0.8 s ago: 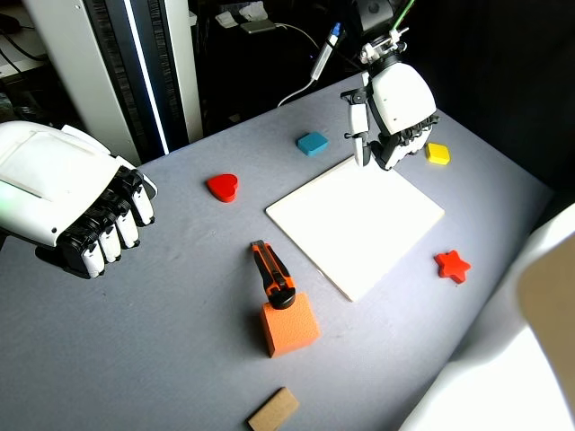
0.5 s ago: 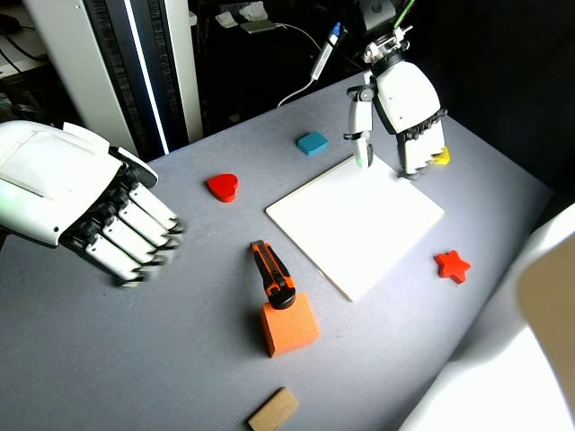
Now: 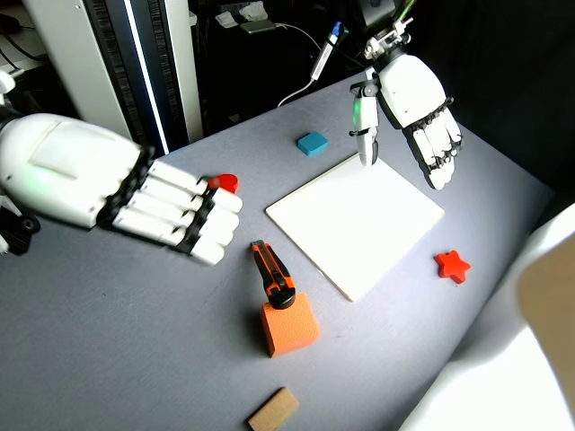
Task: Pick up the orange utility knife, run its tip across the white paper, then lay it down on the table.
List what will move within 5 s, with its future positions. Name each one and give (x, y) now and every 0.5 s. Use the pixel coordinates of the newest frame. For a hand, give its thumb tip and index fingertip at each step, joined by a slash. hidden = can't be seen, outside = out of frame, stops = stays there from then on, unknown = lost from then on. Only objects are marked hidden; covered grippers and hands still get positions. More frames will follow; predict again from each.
orange cube: (290, 325) (290, 325) (290, 325) (290, 325) (290, 325) (290, 325) (290, 325) (285, 327) (270, 333) (261, 336) (261, 336)
left robot hand: (155, 189)/(239, 204) (181, 226)/(275, 204) (209, 257)/(301, 224) (232, 272)/(316, 245) (244, 280)/(323, 254) (251, 287)/(325, 261) (257, 294)/(327, 267) (267, 292)/(317, 272) (269, 296)/(290, 278) (280, 290)/(295, 269) (322, 257)/(329, 239)
right robot hand: (368, 164)/(436, 187) (361, 166)/(425, 190) (349, 167)/(409, 194) (342, 170)/(402, 197) (342, 171)/(403, 198) (342, 171)/(404, 198) (343, 171)/(405, 198) (345, 171)/(406, 198) (346, 171)/(406, 199) (356, 174)/(416, 200) (385, 177)/(448, 196)

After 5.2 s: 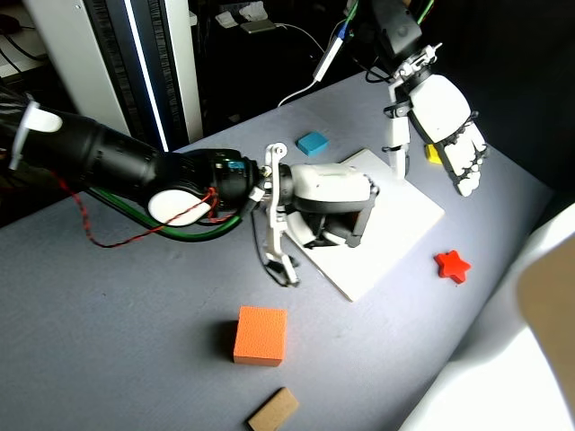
orange and black utility knife: hidden hidden (358, 227) (349, 225) (335, 235) (325, 259) (336, 239) hidden hidden hidden (206, 268)
orange cube: (261, 336) (261, 336) (261, 336) (261, 336) (261, 336) (250, 348) stops
left robot hand: (341, 242)/(343, 224) (364, 255)/(360, 234) (376, 253)/(369, 236) (371, 245)/(361, 233) (357, 260)/(347, 242) (347, 286)/(339, 268) (343, 270)/(343, 253) (276, 269)/(289, 252) (254, 274)/(274, 261) (232, 267)/(290, 243) (210, 258)/(300, 231)
right robot hand: (400, 178)/(464, 194) (416, 172)/(478, 186) (419, 173)/(480, 185) (419, 173)/(480, 186) (419, 172)/(480, 186) (420, 173)/(481, 186) (406, 175)/(466, 192) (346, 181)/(403, 215) (322, 178)/(375, 215) stops

